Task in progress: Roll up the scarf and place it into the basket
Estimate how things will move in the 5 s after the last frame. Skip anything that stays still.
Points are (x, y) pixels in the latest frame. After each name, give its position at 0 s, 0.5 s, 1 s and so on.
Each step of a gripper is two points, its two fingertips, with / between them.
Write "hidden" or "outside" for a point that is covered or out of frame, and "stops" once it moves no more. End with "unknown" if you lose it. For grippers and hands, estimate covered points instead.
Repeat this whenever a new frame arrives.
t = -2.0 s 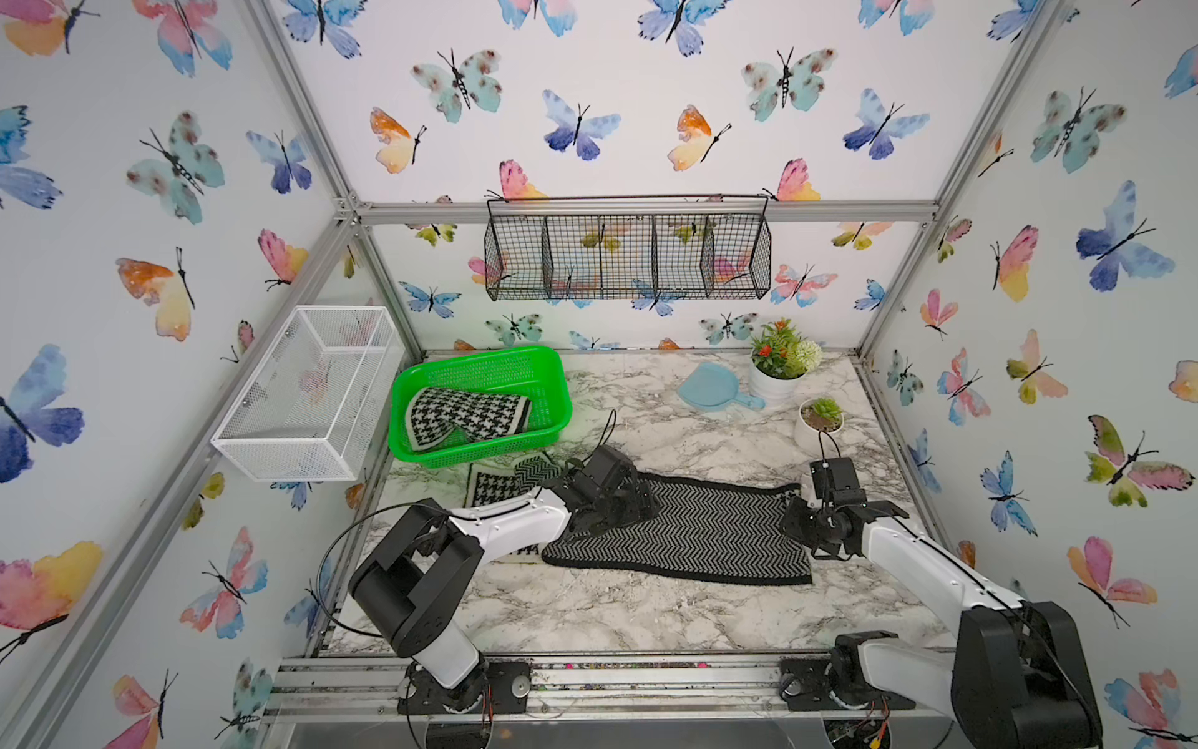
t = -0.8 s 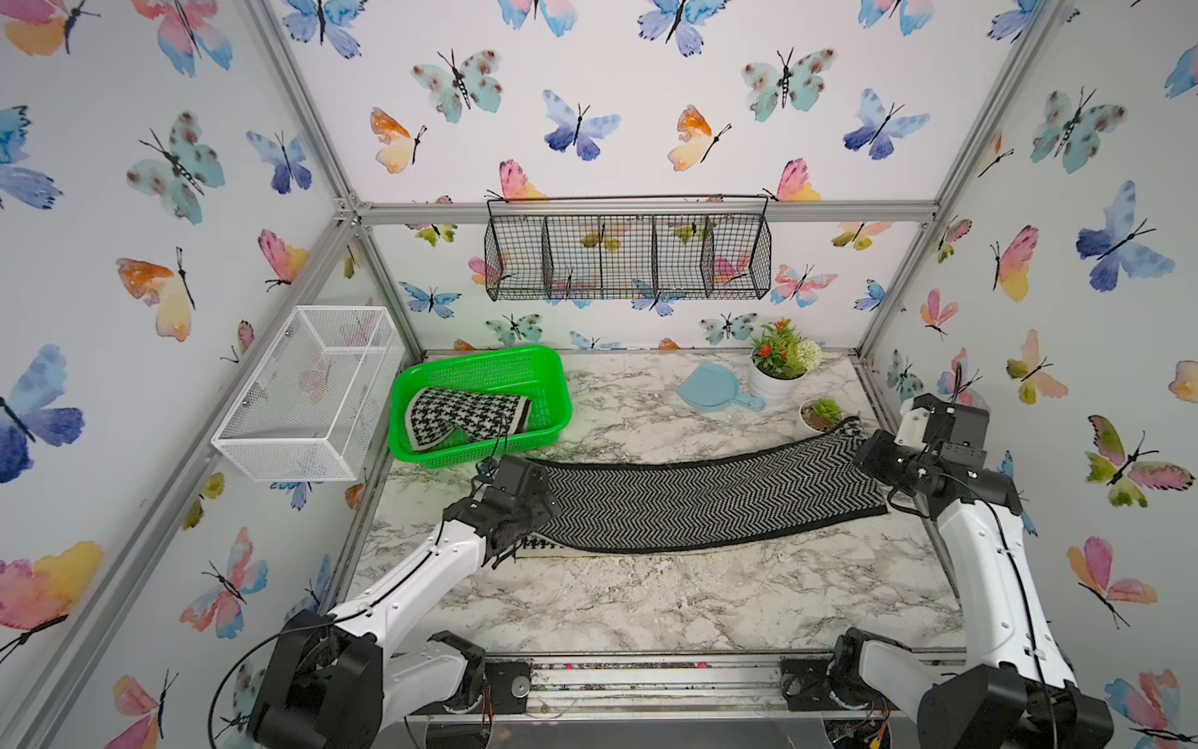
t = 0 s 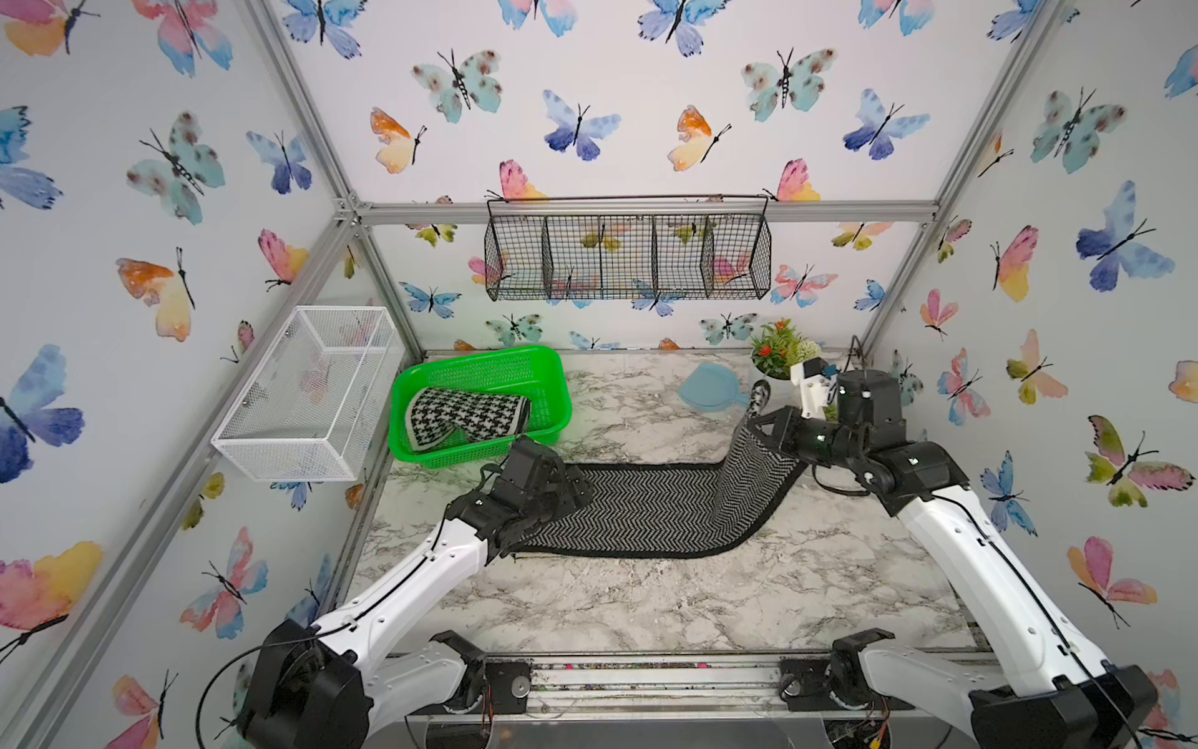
long black and white scarf: (665, 500) (630, 506) (605, 509) (600, 506) (598, 506) (617, 503) (642, 500) (666, 496) (672, 484) stops
robot's left gripper: (552, 506)/(592, 487) (549, 511)/(589, 491) (497, 510)/(536, 483) (496, 517)/(536, 490) (494, 516)/(535, 490) (526, 500)/(562, 478) (577, 505)/(614, 490) (639, 459)/(677, 454) (638, 459)/(677, 457) (650, 532)/(686, 522) (629, 538)/(660, 520)
robot's right gripper: (749, 423)/(750, 423) (638, 456)/(638, 457) (566, 465)/(566, 465) (546, 456)/(547, 456) (525, 468)/(554, 483) (654, 417)/(694, 427) (681, 472)/(723, 474) (718, 515)/(764, 523) (713, 491)/(760, 499) (713, 494)/(759, 499) (702, 484)/(748, 481)

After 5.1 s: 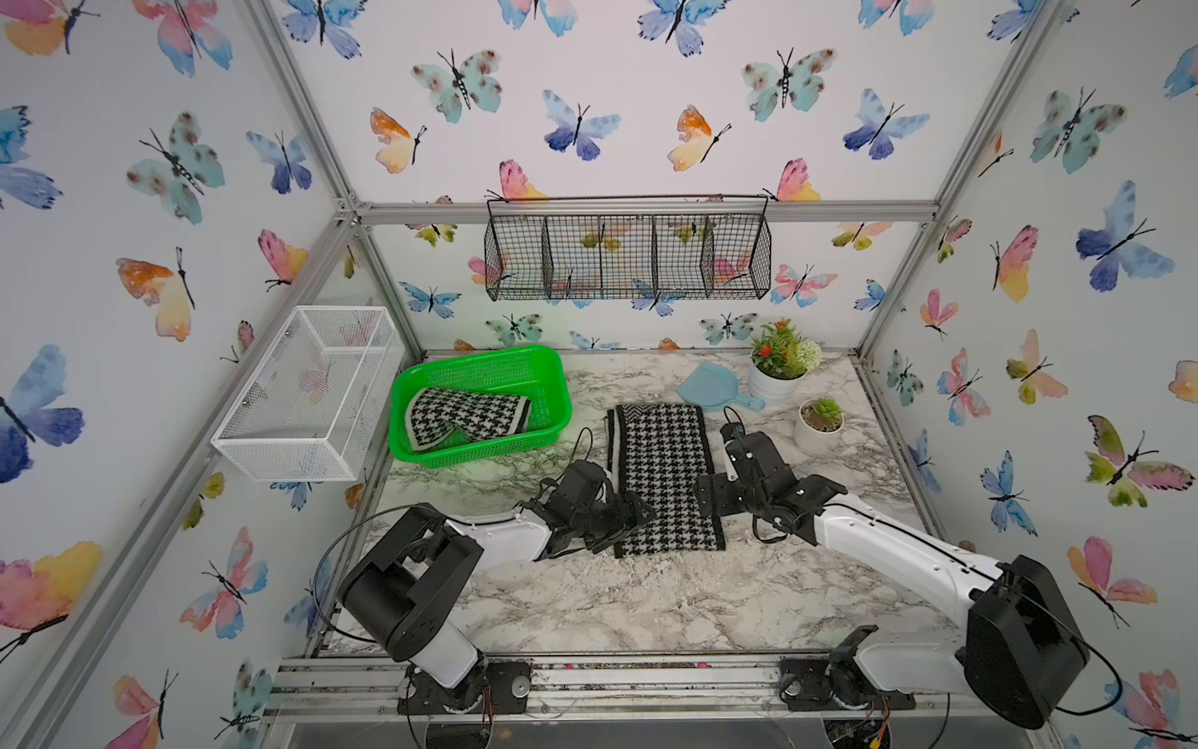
long black and white scarf: (665, 476) (650, 469) (645, 466) (644, 466) (635, 473) (628, 482) (635, 481) stops
robot's left gripper: (622, 533)/(652, 514) (580, 504)/(612, 485) (550, 479)/(583, 457) (542, 487)/(575, 465) (531, 487)/(567, 467) (526, 484)/(562, 468) (557, 499)/(591, 487) (580, 495)/(612, 485) (588, 484)/(620, 474) stops
robot's right gripper: (697, 485)/(742, 478) (651, 528)/(682, 501) (645, 540)/(663, 517) (648, 539)/(656, 529) (619, 537)/(620, 536) (604, 529)/(605, 528) (617, 521)/(618, 521) (624, 520)/(625, 520) (627, 527)/(639, 525) (641, 528)/(657, 524) (592, 534)/(635, 508)

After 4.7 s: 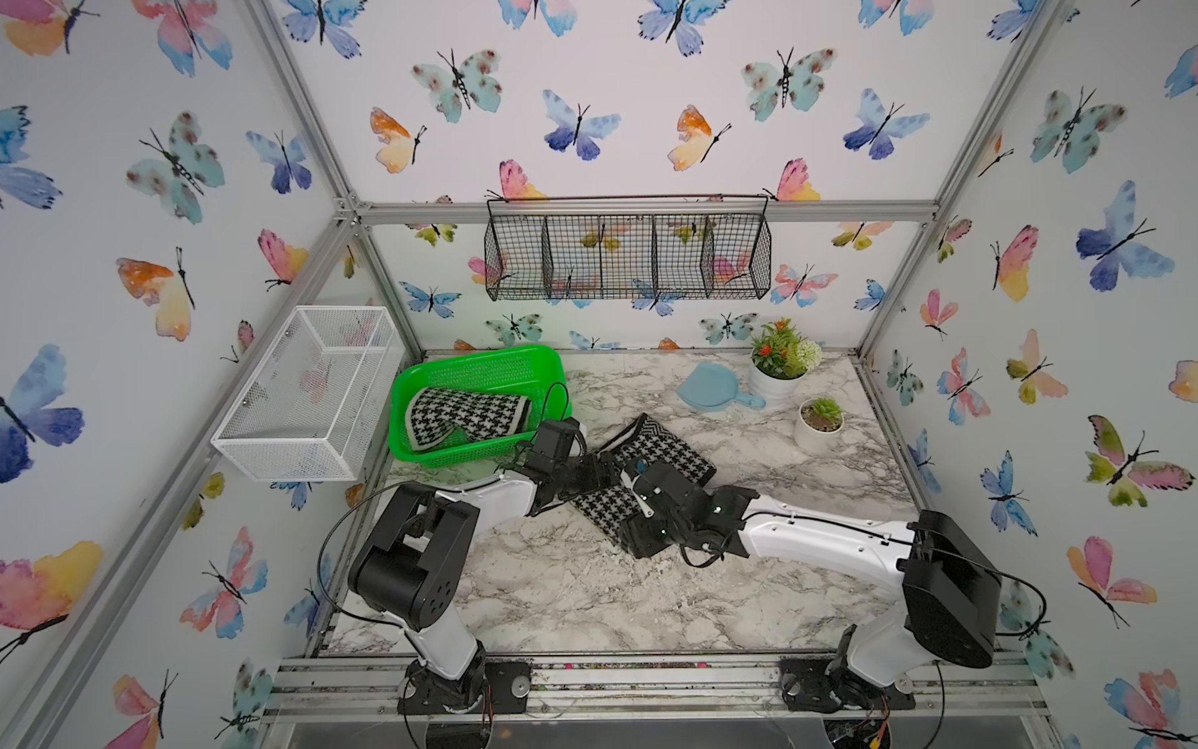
robot's left gripper: (591, 481)/(623, 470) (592, 481)/(622, 469) (592, 481)/(622, 468) (556, 466)/(585, 450) (544, 460)/(575, 445) (575, 470)/(607, 461) (607, 474)/(639, 471) (611, 473)/(643, 466) (618, 465)/(648, 455) stops
robot's right gripper: (619, 531)/(647, 518) (605, 541)/(646, 513) (623, 535)/(645, 519) (630, 532)/(634, 529) (625, 535)/(628, 533) (639, 533)/(641, 533) (653, 523)/(655, 524) (652, 507)/(670, 510) (627, 517)/(668, 494) (640, 530)/(676, 502) (656, 519)/(660, 515)

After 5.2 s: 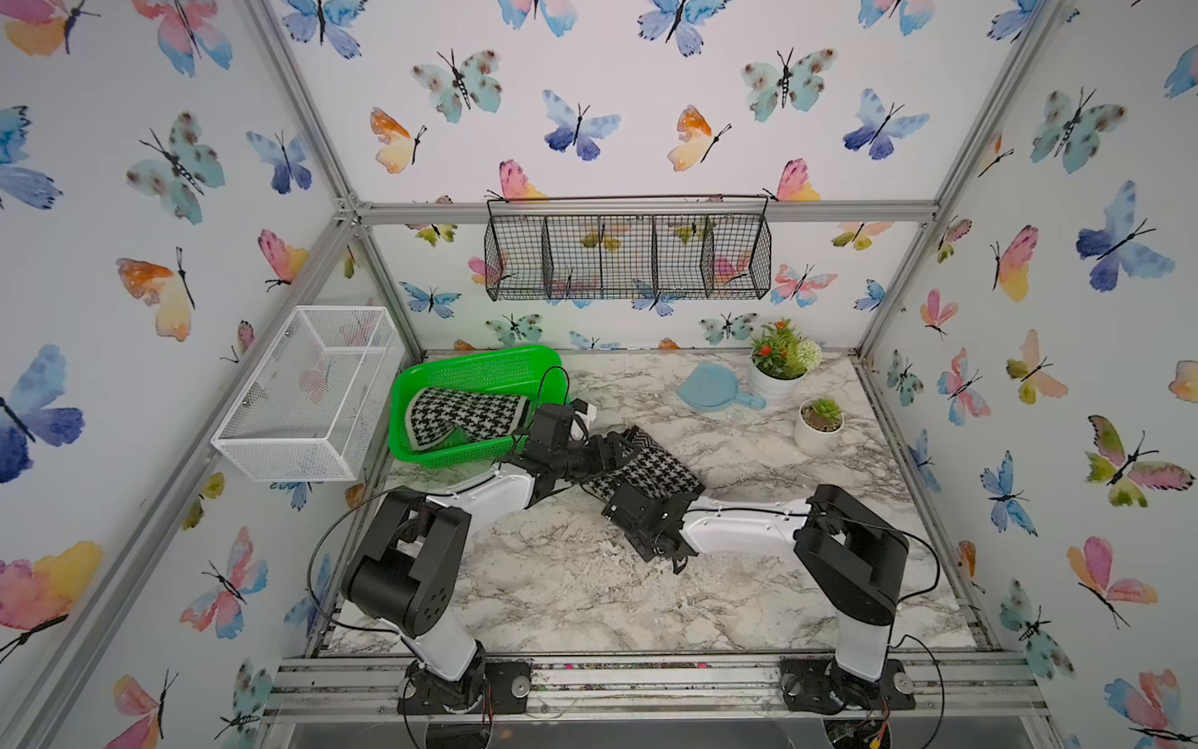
long black and white scarf: (640, 477) (620, 477) (625, 479) (628, 479) (632, 478) (636, 475) (595, 419) (556, 389) (533, 394) (511, 399) (502, 401)
robot's left gripper: (610, 462)/(636, 449) (574, 445)/(602, 433) (581, 481)/(613, 473) (590, 495)/(628, 489) (613, 492)/(648, 485) (633, 484)/(656, 477) (631, 440)/(635, 440) (509, 372)/(512, 369) (512, 397)/(514, 394) (491, 418)/(514, 385) (454, 444)/(493, 416)
robot's right gripper: (649, 522)/(653, 519) (630, 525)/(633, 523) (649, 516)/(651, 517) (656, 515)/(657, 516) (657, 514)/(659, 515) (657, 513)/(658, 515) (660, 470)/(686, 474) (679, 445)/(710, 444) (685, 443)/(721, 444) (688, 432)/(726, 435) (761, 427)/(806, 433)

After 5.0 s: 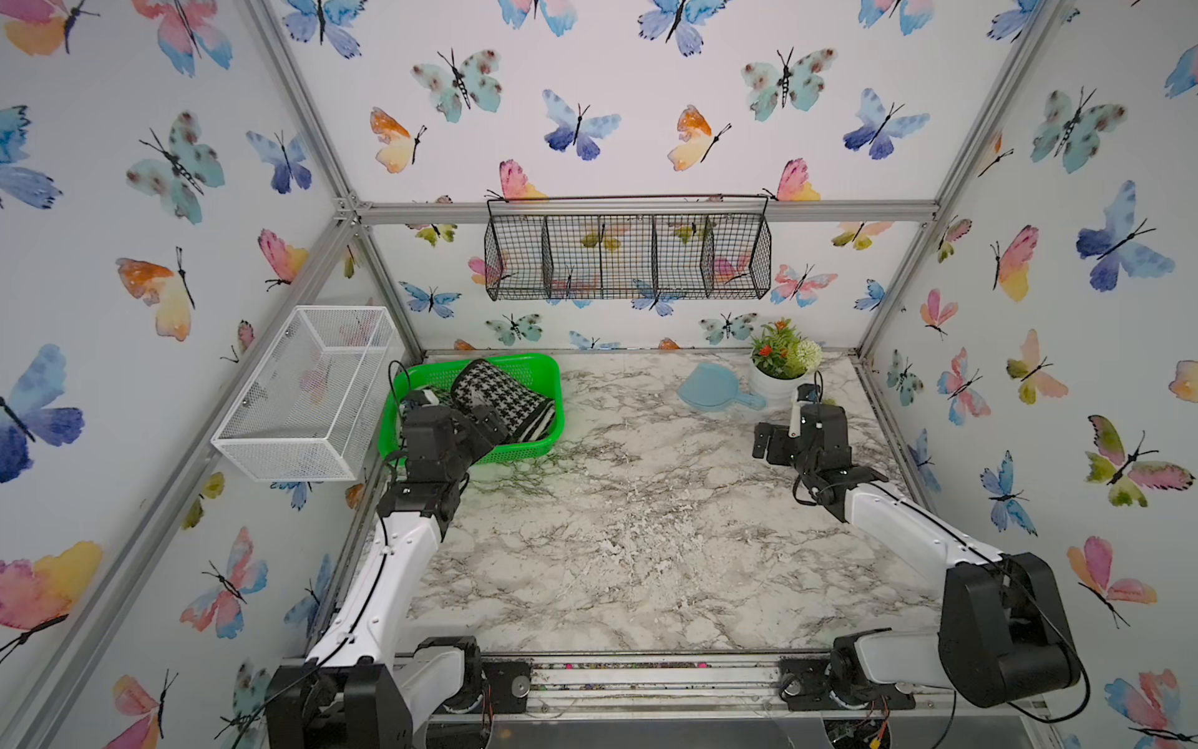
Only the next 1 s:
robot's left gripper: (454, 444)/(493, 416) (436, 493)/(483, 475) (441, 469)/(491, 456)
robot's right gripper: (761, 427)/(807, 433) (811, 464)/(860, 477) (791, 456)/(839, 464)

